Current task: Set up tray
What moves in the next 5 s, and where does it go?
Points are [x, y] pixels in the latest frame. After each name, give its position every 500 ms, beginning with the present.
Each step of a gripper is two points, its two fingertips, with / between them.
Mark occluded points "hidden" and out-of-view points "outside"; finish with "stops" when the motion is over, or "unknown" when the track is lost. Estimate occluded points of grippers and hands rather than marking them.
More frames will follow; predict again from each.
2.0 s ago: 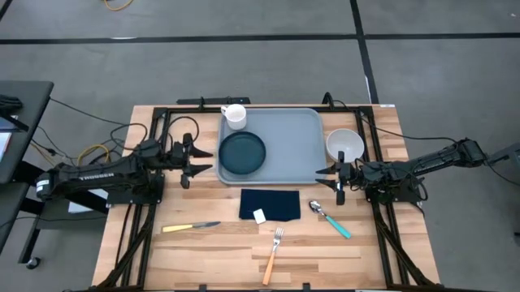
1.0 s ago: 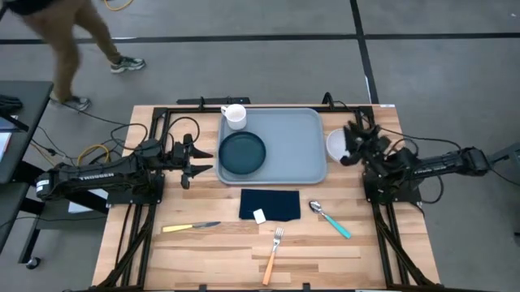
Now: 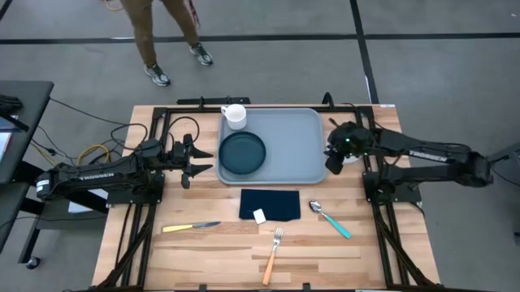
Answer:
white bowl: [345, 145] [345, 145] [345, 145] [345, 144] [339, 138] [318, 126] [271, 128] [256, 135] [243, 141] [242, 144] [244, 146]
robot's right gripper: [324, 153]/[327, 148] [326, 145]/[331, 140] [326, 150]/[332, 143] [329, 156]/[333, 150] [334, 153]/[335, 153] [316, 141]/[317, 140] [270, 149]/[270, 149] [252, 161]/[252, 161] [244, 160]/[244, 160] [244, 163]/[244, 162] [246, 165]/[245, 163]

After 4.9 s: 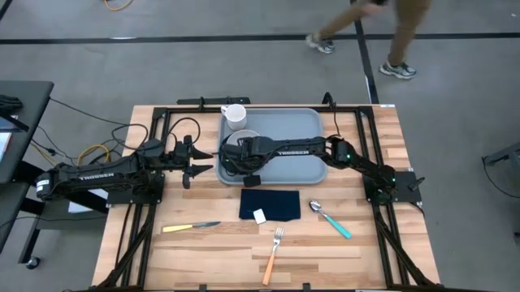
robot's right gripper: [245, 165]/[245, 163] [244, 164]/[244, 163] [243, 167]/[242, 164] [244, 163]/[243, 157] [249, 168]/[247, 159] [268, 176]/[267, 168] [270, 197]/[270, 189] [275, 217]/[275, 210] [259, 202]/[261, 196] [294, 179]/[296, 174] [296, 192]/[297, 190]

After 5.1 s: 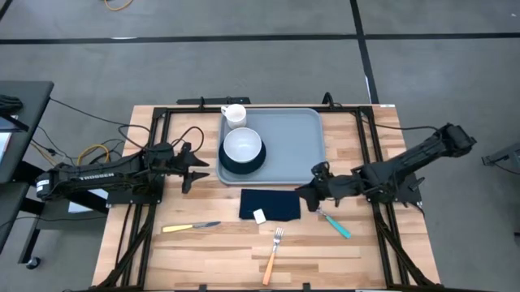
navy folded napkin: [270, 205] [270, 205] [270, 205] [269, 205] [269, 205] [273, 201] [287, 191] [291, 178] [286, 165] [283, 155] [288, 154]
robot's right gripper: [293, 193]/[295, 191] [286, 209]/[288, 206] [286, 208]/[290, 202] [284, 211]/[288, 203] [286, 204]/[287, 204] [293, 199]/[293, 199] [307, 184]/[307, 184] [307, 156]/[307, 156] [291, 143]/[291, 143] [295, 140]/[295, 140] [300, 135]/[300, 135]

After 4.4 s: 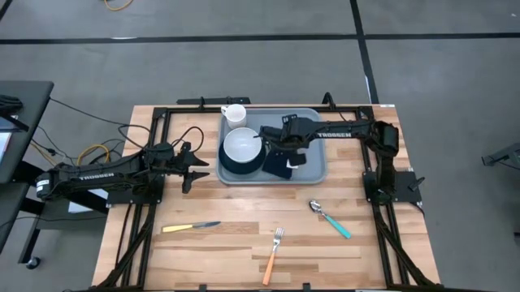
robot's left gripper: [210, 165]/[210, 173] [210, 165]/[210, 173] [210, 158]/[212, 166] [210, 158]/[212, 166] [210, 158]/[211, 166] [209, 154]/[211, 161] [208, 152]/[210, 160] [208, 152]/[210, 160] [208, 153]/[210, 161] [209, 155]/[211, 162] [213, 163]/[213, 171]
robot's right gripper: [293, 139]/[293, 139] [298, 134]/[298, 134] [306, 133]/[306, 133] [307, 143]/[307, 143] [295, 140]/[295, 140] [291, 136]/[290, 135] [290, 135]/[289, 133] [292, 133]/[291, 130] [313, 156]/[315, 154] [323, 191]/[325, 188] [320, 218]/[322, 215]

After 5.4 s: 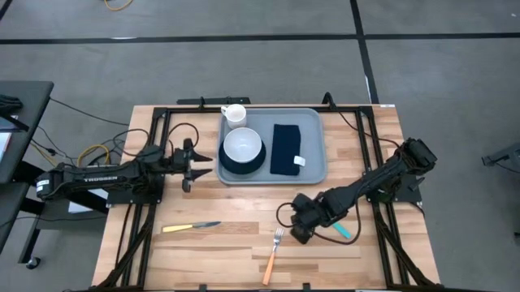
robot's left gripper: [213, 160]/[213, 169] [213, 154]/[212, 164] [228, 160]/[227, 168] [235, 167]/[233, 175] [235, 167]/[234, 175] [236, 167]/[234, 175] [230, 191]/[224, 199] [232, 203]/[226, 211] stops
robot's right gripper: [302, 222]/[304, 219] [292, 231]/[294, 229] [311, 218]/[313, 216] [318, 216]/[320, 213] [321, 214]/[323, 212] [305, 219]/[308, 217] [281, 230]/[282, 228] [277, 233]/[279, 231] [278, 235]/[280, 233] [281, 229]/[283, 226] [280, 226]/[282, 223]

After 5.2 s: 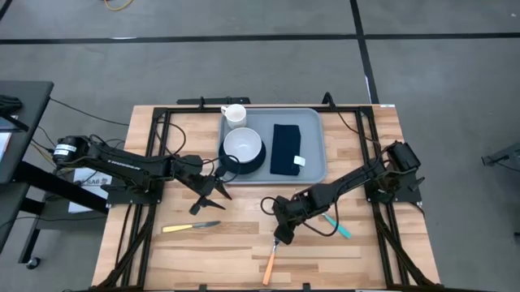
orange-handled fork: [273, 256] [273, 256] [273, 256] [272, 257] [271, 259] [270, 258] [270, 258] [273, 247] [282, 218] [291, 190] [299, 165]
robot's right gripper: [280, 227]/[282, 223] [279, 231]/[283, 222] [278, 235]/[282, 226] [279, 235]/[282, 228] [278, 240]/[281, 233] [279, 237]/[281, 233] [279, 235]/[280, 232] [281, 232]/[281, 231] [291, 214]/[291, 213] [301, 176]/[301, 176] [301, 147]/[301, 147]

